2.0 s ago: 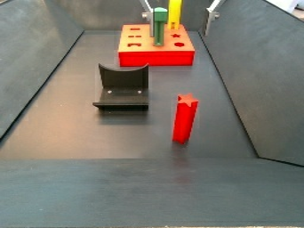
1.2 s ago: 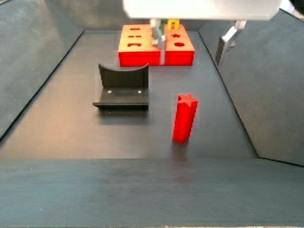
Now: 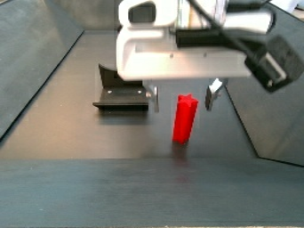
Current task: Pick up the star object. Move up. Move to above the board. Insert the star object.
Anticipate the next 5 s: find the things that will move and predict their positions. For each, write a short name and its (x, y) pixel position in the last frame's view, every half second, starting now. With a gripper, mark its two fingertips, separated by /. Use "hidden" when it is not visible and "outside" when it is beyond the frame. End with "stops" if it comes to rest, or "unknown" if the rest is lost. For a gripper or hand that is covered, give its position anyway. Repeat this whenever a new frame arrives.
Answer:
red star peg: (185, 119) (185, 119) (186, 119) (192, 120) (195, 121) (202, 113) (216, 98) (249, 69) (280, 38) (296, 6) (274, 1)
gripper: (160, 109)/(204, 108) (160, 125)/(204, 122) (177, 122)/(203, 121) (183, 124)/(202, 123) (185, 128)/(205, 126) (187, 116)/(208, 115) (203, 104)/(226, 102) (233, 83)/(258, 81) (265, 46)/(293, 44) outside outside

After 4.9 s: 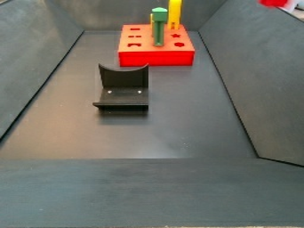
red star peg: (274, 1) hidden hidden hidden hidden hidden hidden (173, 2) (174, 9) (177, 18) (177, 21)
gripper: outside outside outside outside outside outside outside outside (168, 11)/(180, 10) (174, 20)/(184, 19) (172, 22)/(182, 21)

